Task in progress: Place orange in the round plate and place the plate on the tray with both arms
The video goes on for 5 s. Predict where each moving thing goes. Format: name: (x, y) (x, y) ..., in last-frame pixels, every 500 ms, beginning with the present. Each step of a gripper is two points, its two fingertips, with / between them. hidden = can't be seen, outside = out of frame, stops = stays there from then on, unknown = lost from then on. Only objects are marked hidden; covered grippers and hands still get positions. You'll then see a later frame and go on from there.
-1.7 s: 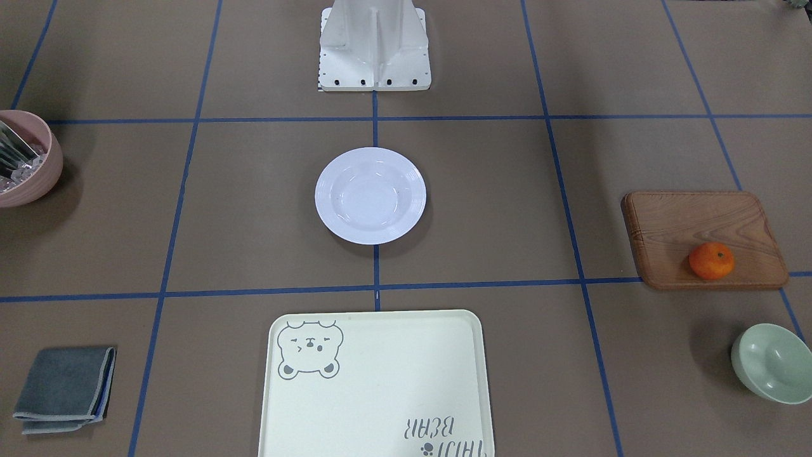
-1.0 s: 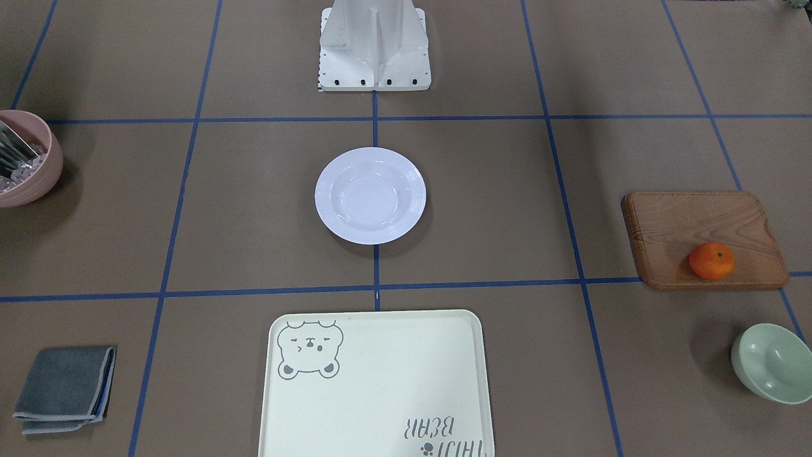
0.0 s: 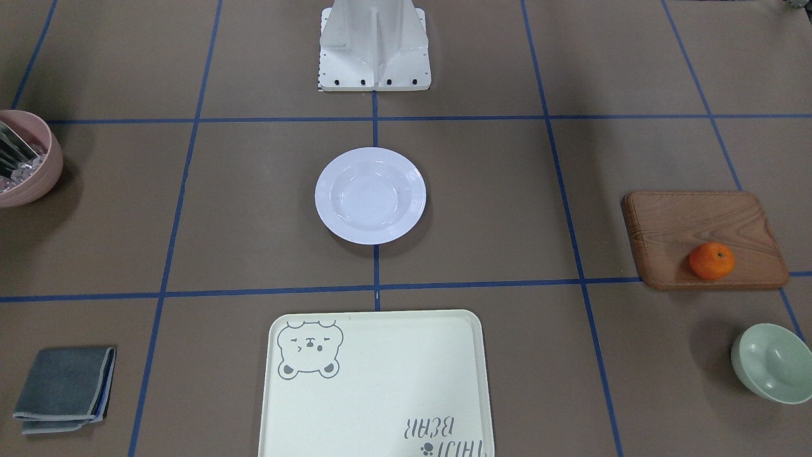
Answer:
orange: (712, 260) (712, 260) (712, 260) (712, 260) (712, 260) (712, 260) (712, 260) (712, 260) (711, 259) (706, 251) (694, 229)
robot's left gripper: outside outside outside outside/(809, 182) (801, 219)/(751, 208) (771, 242)/(722, 232) (748, 263)/(701, 253) (742, 270)/(695, 261) (731, 269)/(687, 259) (723, 262)/(688, 252) (708, 238)/(666, 231)
robot's right gripper: outside outside outside (60, 187)/(11, 194) (141, 194)/(94, 195) (174, 194)/(127, 194) (177, 194)/(130, 195) (178, 195)/(130, 195) (176, 197)/(128, 197) (182, 199)/(135, 200) (218, 199)/(170, 204)

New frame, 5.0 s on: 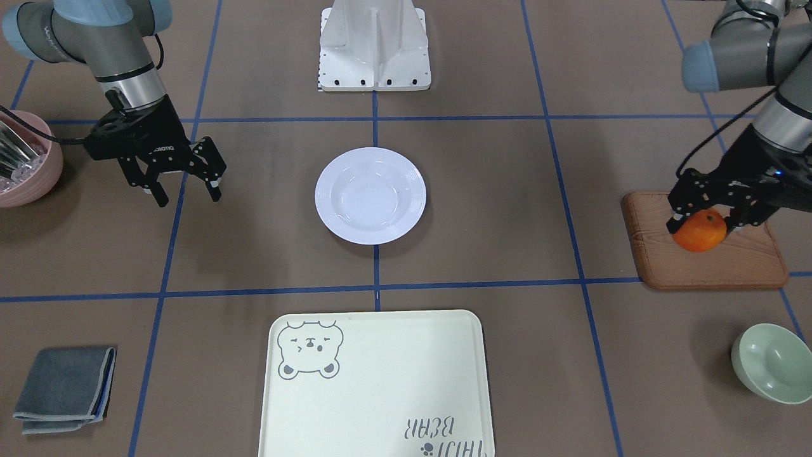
orange: (699, 230) (585, 214) (472, 198) (406, 185) (389, 186) (380, 198) (376, 202) stops
robot's left gripper: (713, 239)/(672, 232) (556, 218)/(516, 216) (447, 203)/(410, 204) (422, 189)/(388, 190) (402, 193)/(368, 193) (399, 205)/(358, 205) (405, 204)/(359, 200) (539, 238)/(488, 229) (744, 257)/(684, 242) outside outside
robot's right gripper: (216, 199)/(168, 204) (253, 186)/(207, 194) (273, 177)/(230, 182) (262, 173)/(220, 176) (264, 168)/(223, 171) (267, 166)/(226, 169) (273, 164)/(232, 168) (295, 159)/(257, 161) (320, 148)/(287, 148) (335, 142)/(304, 142) (343, 151)/(315, 148)

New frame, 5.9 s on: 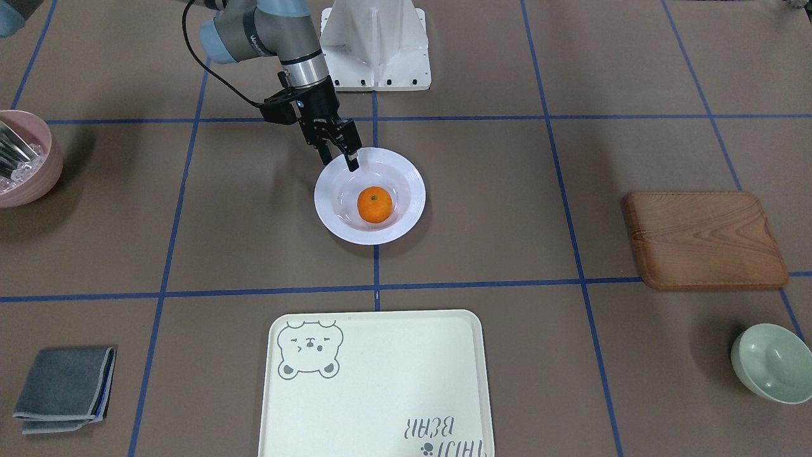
orange: (374, 204) (377, 207) (380, 208) (381, 209) (386, 211) (390, 212) (392, 210) (394, 208) (397, 207) (404, 208) (399, 265)
white round plate: (370, 196) (373, 199) (375, 201) (375, 202) (380, 202) (385, 202) (385, 198) (385, 194) (387, 190) (390, 190) (387, 245)
robot's right gripper: (354, 169)/(330, 163) (351, 176)/(329, 170) (348, 181)/(329, 175) (353, 182)/(334, 176) (356, 183)/(342, 179) (353, 178)/(346, 176) (353, 167)/(350, 167) (352, 162)/(351, 162) (356, 155)/(355, 155) (356, 152)/(355, 152) (340, 190)/(339, 190)

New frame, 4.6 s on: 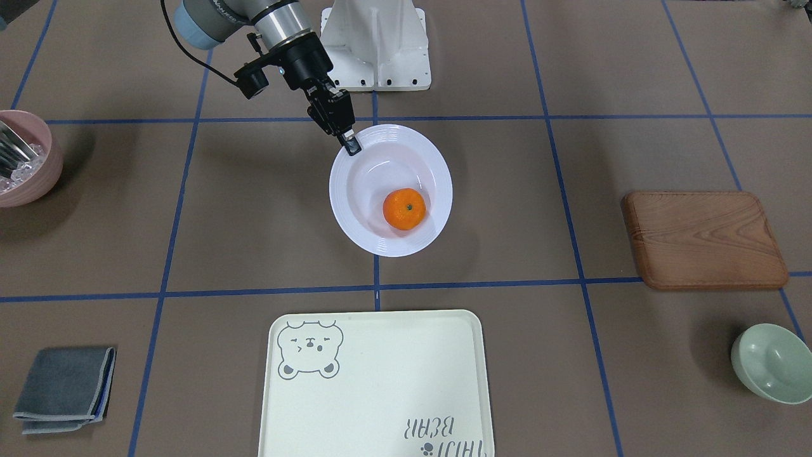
orange: (405, 208) (398, 273) (391, 338) (384, 390) (379, 402) (375, 408) (375, 400) (374, 393) stops
white round plate: (391, 190) (387, 253) (383, 316) (379, 367) (376, 380) (375, 387) (375, 383) stops
robot's right gripper: (355, 153)/(354, 153) (338, 200)/(337, 200) (345, 286)/(345, 285) (358, 333)/(357, 331) (361, 338)/(361, 337) (359, 337)/(358, 334) (374, 319)/(360, 302) (381, 270)/(350, 254) (318, 251)/(272, 245) (189, 244)/(135, 250) (12, 222)/outside

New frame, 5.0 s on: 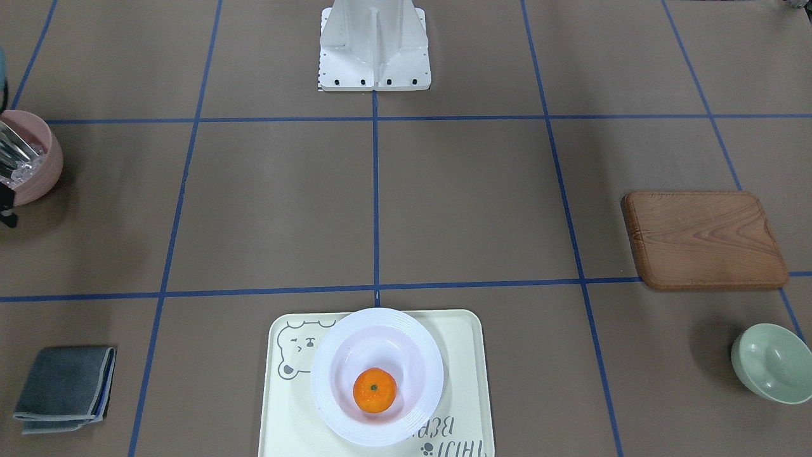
robot's right gripper: (19, 224)/outside outside outside outside outside outside outside outside stops

